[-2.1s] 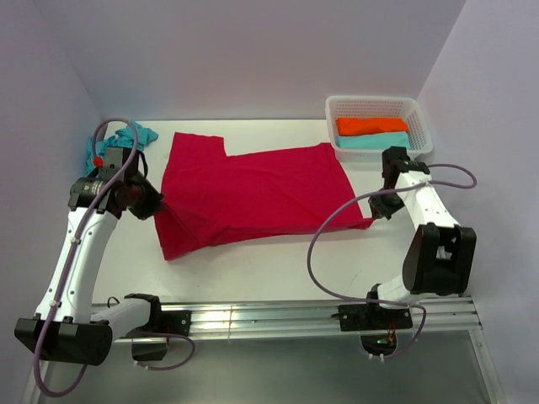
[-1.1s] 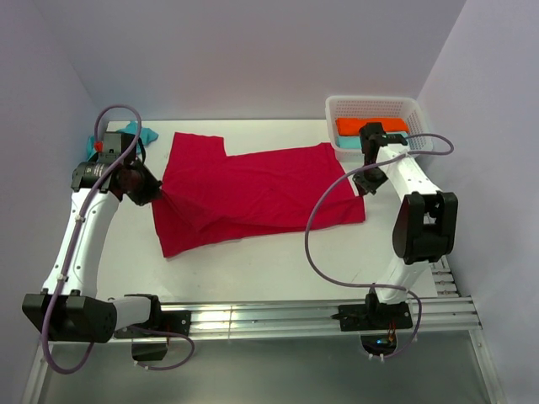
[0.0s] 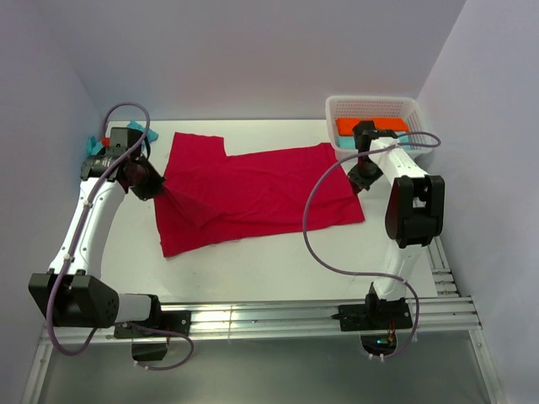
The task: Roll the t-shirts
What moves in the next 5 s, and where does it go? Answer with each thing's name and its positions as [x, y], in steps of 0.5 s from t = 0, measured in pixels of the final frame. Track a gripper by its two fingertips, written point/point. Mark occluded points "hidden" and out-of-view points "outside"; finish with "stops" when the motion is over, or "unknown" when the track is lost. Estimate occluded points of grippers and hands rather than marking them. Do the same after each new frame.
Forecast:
red t-shirt: [249, 194] [249, 193] [250, 193] [250, 193] [250, 193] [250, 193] [253, 194] [257, 196] [258, 198] [261, 195] [264, 190]
robot's left gripper: [163, 191]/[163, 191] [165, 189]/[165, 189] [160, 192]/[176, 180] [160, 215]/[175, 203] [162, 224]/[177, 212] [166, 237]/[180, 224] [173, 254]/[185, 242] [171, 260]/[180, 248] [172, 257]/[179, 246] [175, 251]/[175, 251] [169, 195]/[169, 195]
robot's right gripper: [357, 194]/[357, 194] [355, 186]/[355, 186] [347, 177]/[358, 186] [357, 209]/[366, 217] [352, 215]/[359, 223] [357, 213]/[357, 213] [363, 214]/[363, 214] [367, 221]/[367, 221] [368, 223]/[368, 223] [370, 230]/[370, 230] [380, 201]/[380, 201]

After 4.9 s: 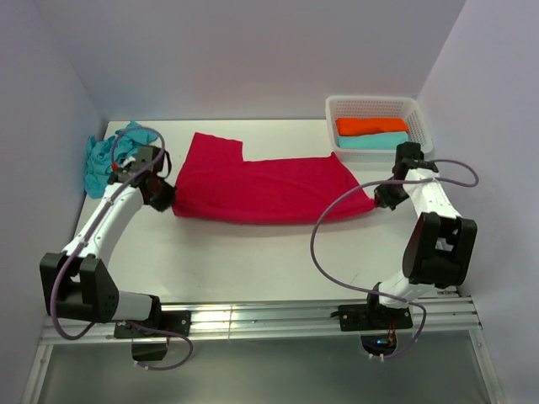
red t-shirt: [264, 187] [266, 210] [267, 212] [269, 222] stops
robot's left gripper: [171, 204]/[171, 204] [169, 251]/[169, 251] [170, 259]/[170, 259] [170, 267]/[170, 267] [160, 273]/[176, 254] [155, 221]/[174, 202] [175, 171]/[195, 156] [188, 145]/[205, 134] [195, 146]/[208, 138] [203, 147]/[213, 142] [206, 144]/[207, 144]
robot's right gripper: [378, 206]/[378, 206] [373, 243]/[373, 243] [375, 248]/[375, 248] [380, 265]/[380, 265] [382, 261]/[393, 274] [379, 231]/[389, 243] [372, 189]/[384, 204] [365, 183]/[373, 192] [365, 179]/[371, 186] stops

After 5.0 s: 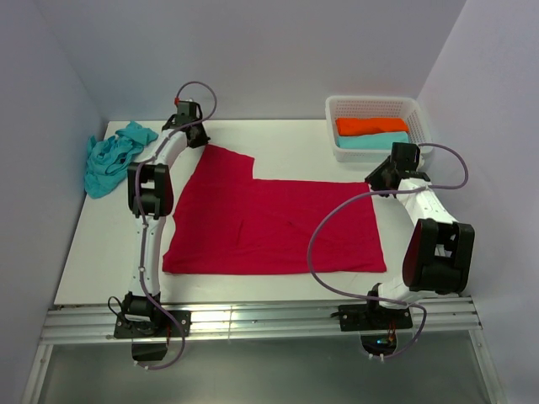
robot's left gripper: [206, 144]/[206, 144] [205, 144]/[214, 141] [208, 145]/[214, 143] [211, 146]/[211, 146] [208, 152]/[208, 152] [209, 150]/[209, 150] [210, 144]/[210, 144] [210, 146]/[210, 146] [202, 141]/[202, 141] [197, 149]/[197, 149] [195, 151]/[195, 151]

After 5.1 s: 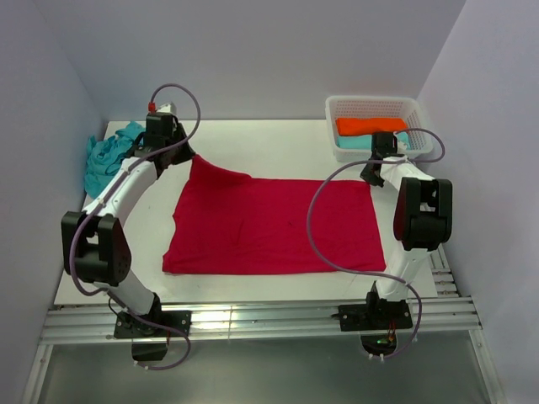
red t-shirt: [269, 225] [271, 225] [271, 226] [271, 228] [271, 230] [271, 232] [273, 236] stops
robot's left gripper: [194, 153]/[194, 153] [188, 159]/[188, 159] [186, 167]/[186, 167] [181, 166]/[181, 166] [178, 174]/[178, 174] [174, 176]/[174, 176] [173, 189]/[173, 189] [172, 197]/[172, 197] [172, 203]/[172, 203] [169, 219]/[178, 214] [171, 218]/[182, 212]
robot's right gripper: [369, 181]/[369, 181] [370, 185]/[370, 185] [373, 187]/[373, 187] [375, 191]/[375, 191] [377, 193]/[377, 193] [378, 198]/[378, 198] [379, 207]/[379, 207] [380, 211]/[380, 211] [380, 216]/[380, 216] [377, 221]/[379, 223] [356, 212]/[364, 219]

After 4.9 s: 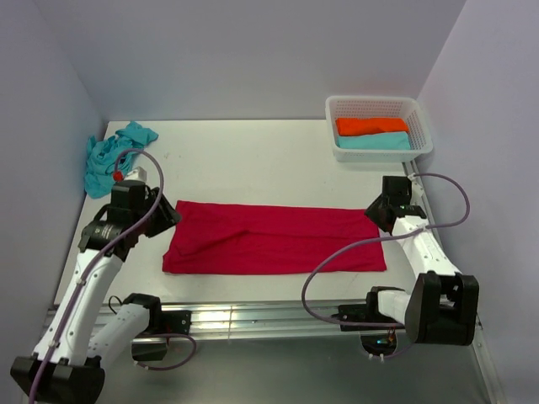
robot's left gripper: [169, 222]/[180, 216] [171, 203]/[181, 197] [179, 198]/[188, 192] [185, 199]/[185, 199] [182, 201]/[182, 201] stops
robot's right gripper: [369, 215]/[377, 221] [295, 196]/[305, 200] [236, 192]/[244, 193] [223, 208]/[230, 208] [222, 221]/[229, 222] [221, 220]/[228, 220] [225, 220]/[227, 220] [229, 224]/[229, 224] [231, 239]/[231, 239] [238, 253]/[242, 252] [239, 242]/[246, 241]

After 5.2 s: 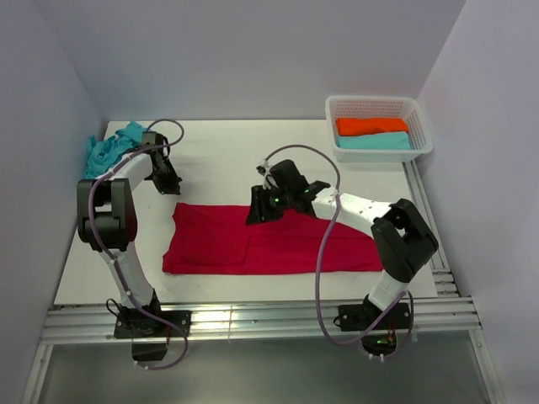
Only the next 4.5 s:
red t-shirt: [274, 240] [274, 240] [274, 240] [272, 235] [273, 219] [274, 218] [274, 218] [274, 218] [269, 212] [254, 212]
robot's left gripper: [179, 193]/[179, 193] [175, 206]/[181, 203] [179, 206]/[180, 205] [182, 200]/[182, 200] [216, 145]/[227, 140] [169, 151]/[188, 138] [182, 210]/[199, 195] [187, 193]/[201, 179] [192, 171]/[204, 158] [197, 147]/[210, 135]
robot's right gripper: [246, 223]/[254, 222] [253, 214]/[264, 213] [255, 215]/[265, 214] [266, 211]/[276, 211] [274, 204]/[285, 205] [302, 200]/[313, 203] [359, 218]/[369, 224] [363, 242]/[367, 246] [358, 248]/[358, 248] [308, 269]/[308, 269]

